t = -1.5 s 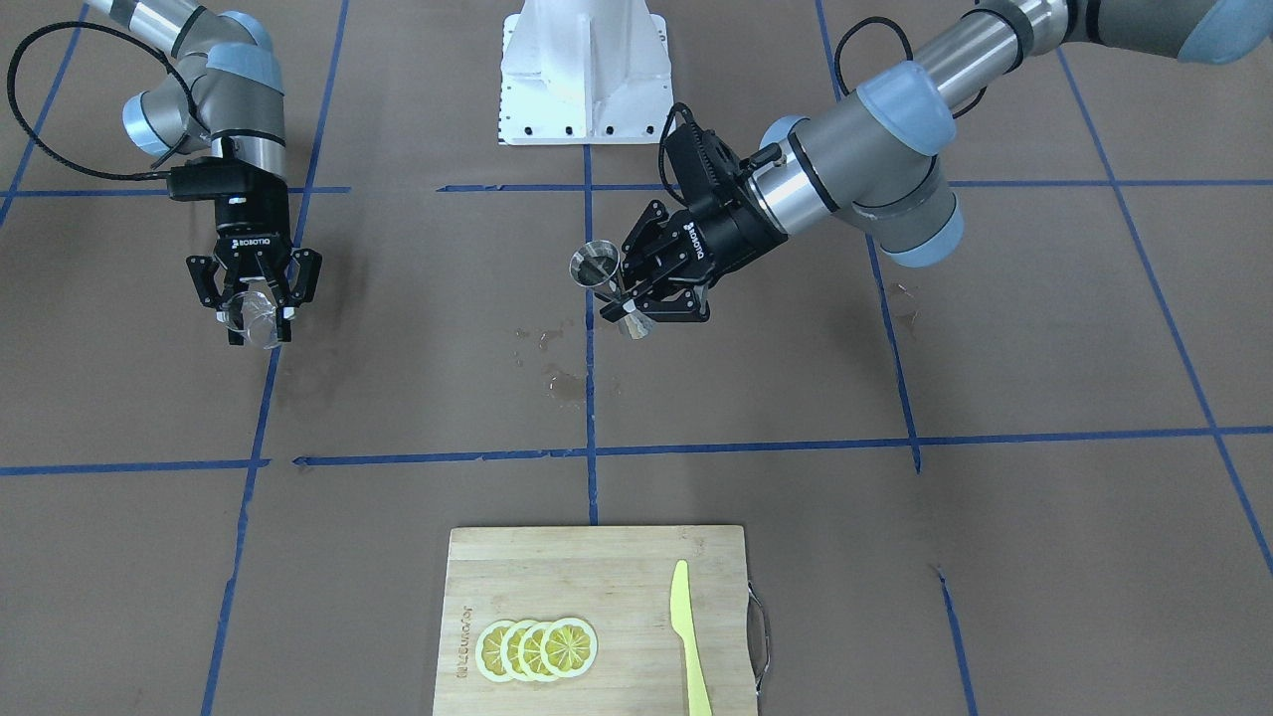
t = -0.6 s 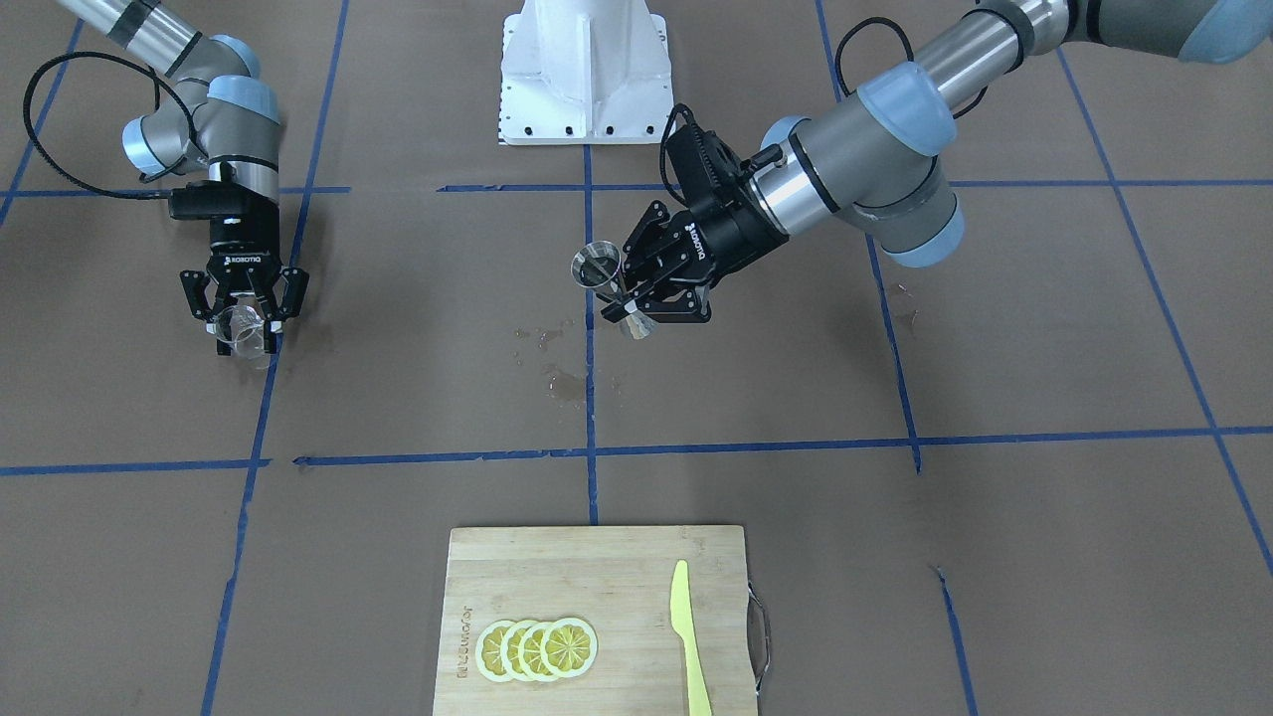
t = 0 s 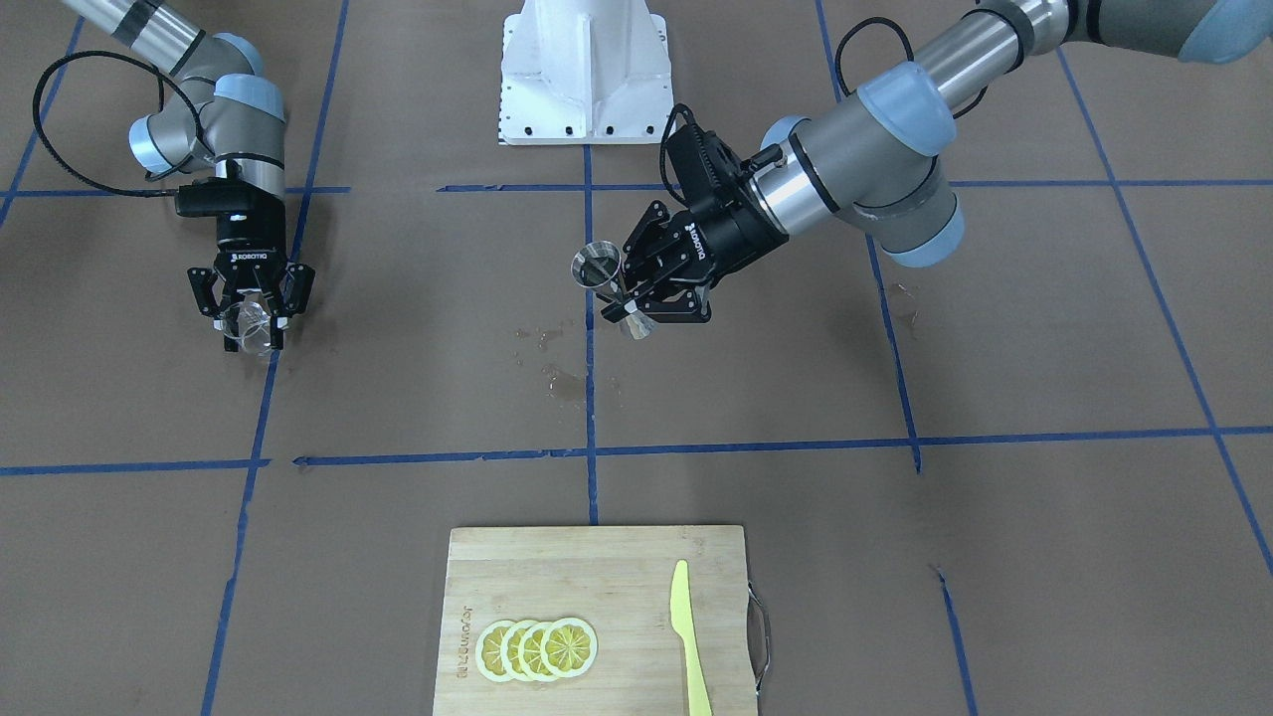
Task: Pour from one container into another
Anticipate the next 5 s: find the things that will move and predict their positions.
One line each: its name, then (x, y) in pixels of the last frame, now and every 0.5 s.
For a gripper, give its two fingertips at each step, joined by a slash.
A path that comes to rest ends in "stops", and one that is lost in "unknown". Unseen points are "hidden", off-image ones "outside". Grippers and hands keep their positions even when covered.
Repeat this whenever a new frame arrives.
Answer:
steel double-cone jigger: (611, 286) (611, 286) (611, 286) (611, 286) (611, 286) (611, 287) (612, 288) (613, 289) (614, 292) (621, 293) (679, 282)
robot's right gripper: (275, 355)/(235, 357) (276, 355)/(236, 357) (277, 355)/(234, 357) (289, 348)/(215, 351) (289, 342)/(214, 345) (292, 312)/(209, 316) (286, 333)/(200, 343) (165, 407)/(72, 418) outside outside outside

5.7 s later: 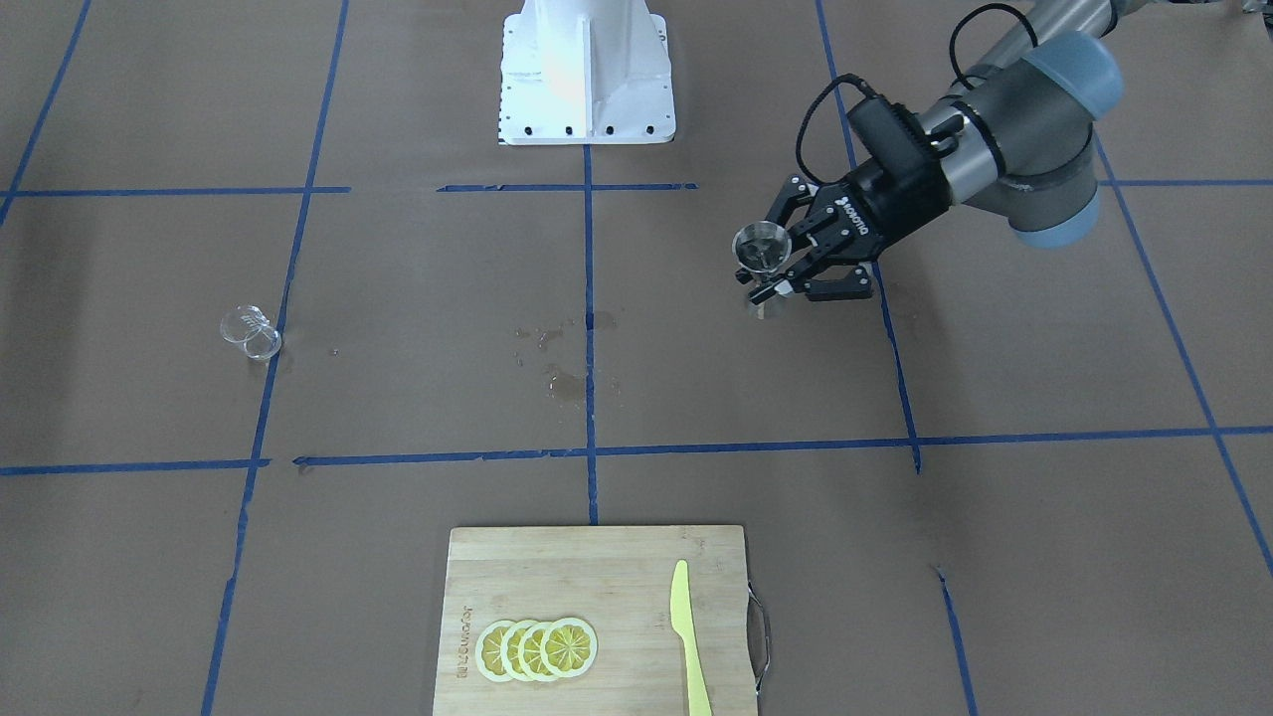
steel double-cone jigger: (760, 266) (919, 249) (976, 274) (1020, 305) (1019, 323) (1022, 337) (1041, 341) (1021, 330) (977, 310) (936, 292) (930, 290)
robot's left gripper: (750, 300)/(741, 283) (899, 283)/(885, 268) (991, 309)/(974, 296) (1011, 340)/(991, 333) (1008, 363)/(990, 361) (1017, 369)/(1001, 371) (1037, 372)/(1022, 376) (1024, 351)/(1008, 355) (963, 326)/(948, 328) (933, 316)/(918, 318) (924, 311)/(909, 313)

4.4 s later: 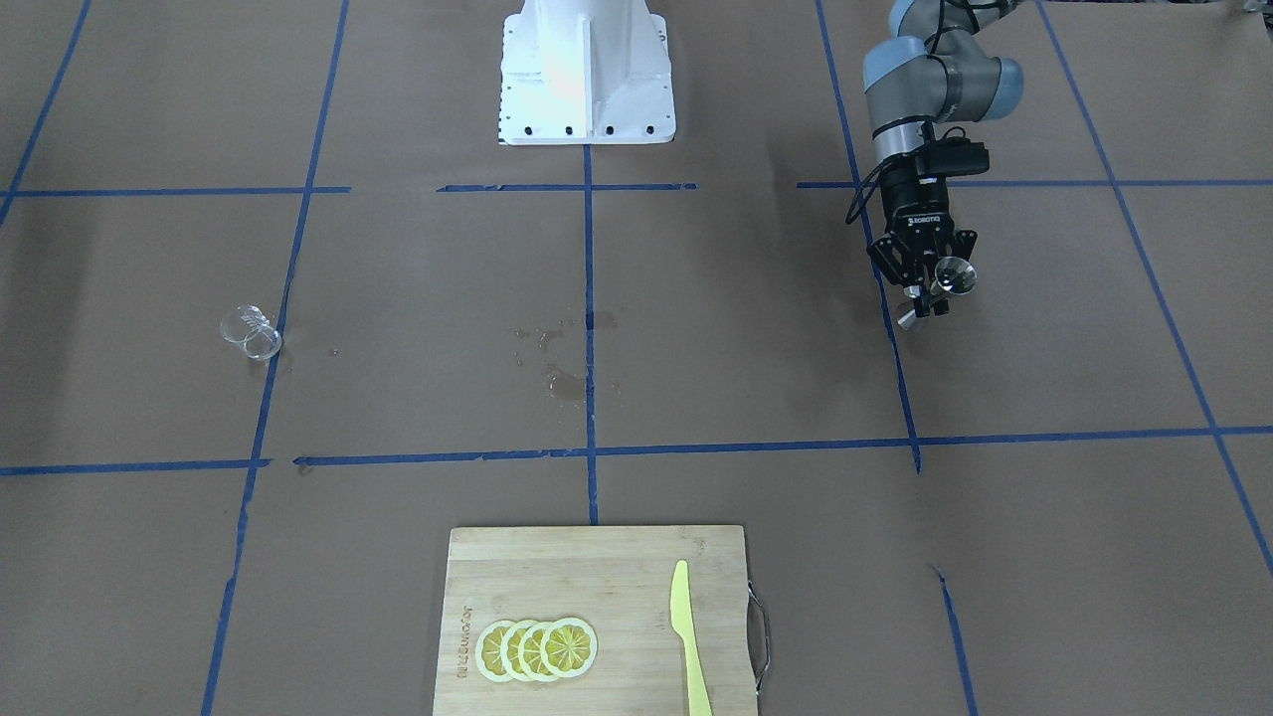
robot's left gripper: (935, 317)/(920, 318) (924, 312)/(909, 313) (924, 309)/(910, 311) (923, 308)/(908, 309) (923, 308)/(909, 309) (924, 308)/(909, 309) (927, 308)/(911, 309) (928, 307)/(909, 309) (928, 306)/(907, 308) (929, 305)/(903, 307) (934, 302)/(897, 305)

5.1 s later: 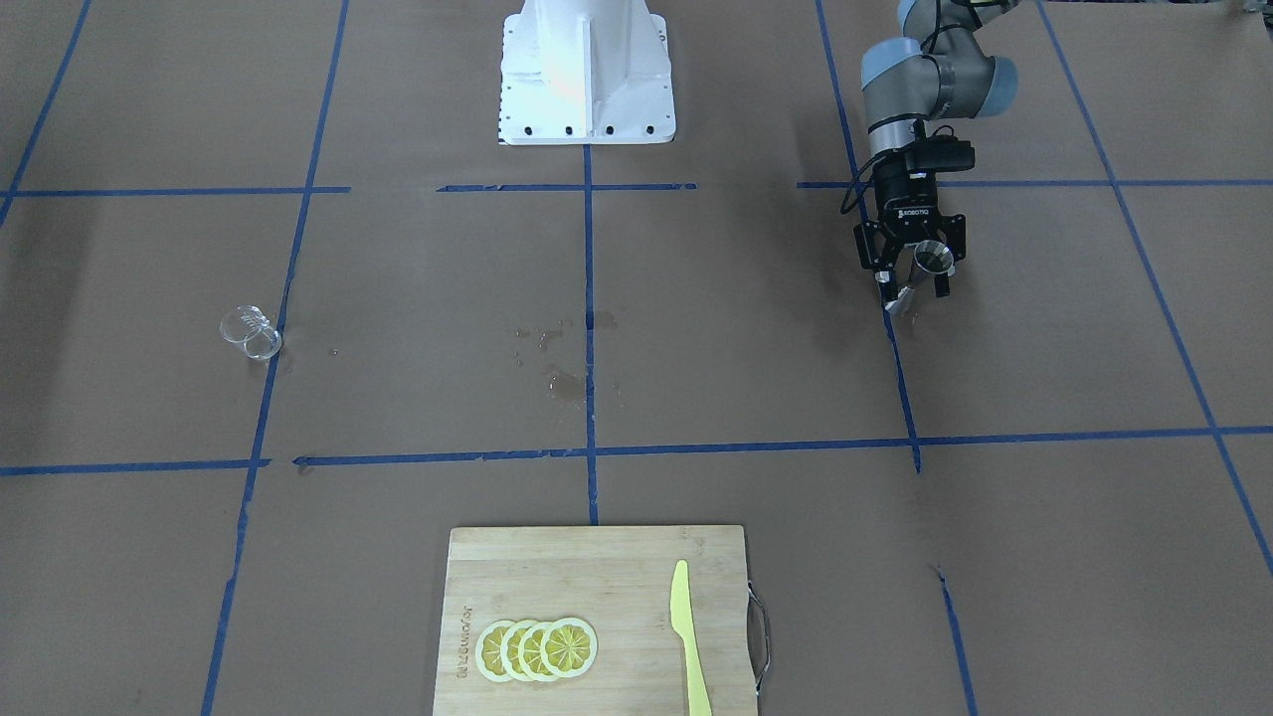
robot's left gripper: (939, 300)/(895, 304) (958, 289)/(895, 293) (974, 279)/(910, 281) (1009, 255)/(945, 251) (1043, 231)/(969, 224) (1024, 229)/(942, 216) (937, 222)/(851, 206) (785, 211)/(696, 186) (731, 262)/(640, 233) (888, 374)/(789, 328) outside/(1171, 366)

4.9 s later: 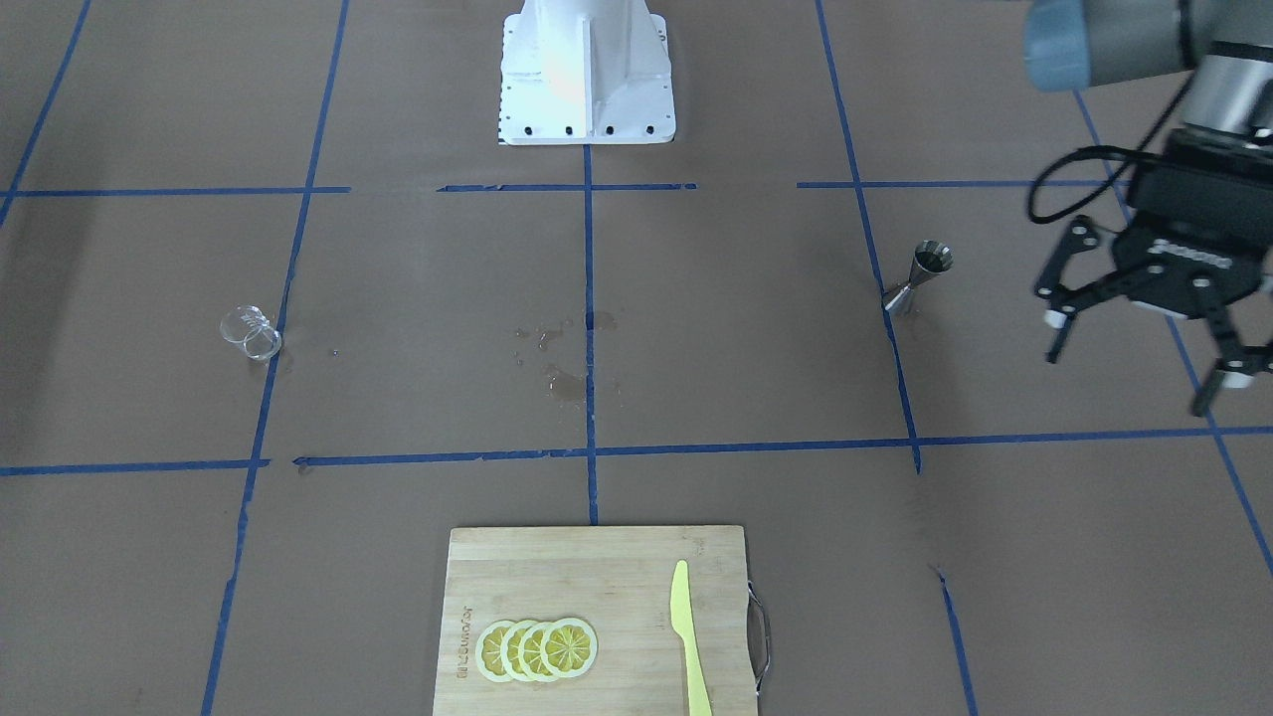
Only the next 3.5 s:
robot's left gripper: (1180, 414)/(1050, 365) outside outside outside stops

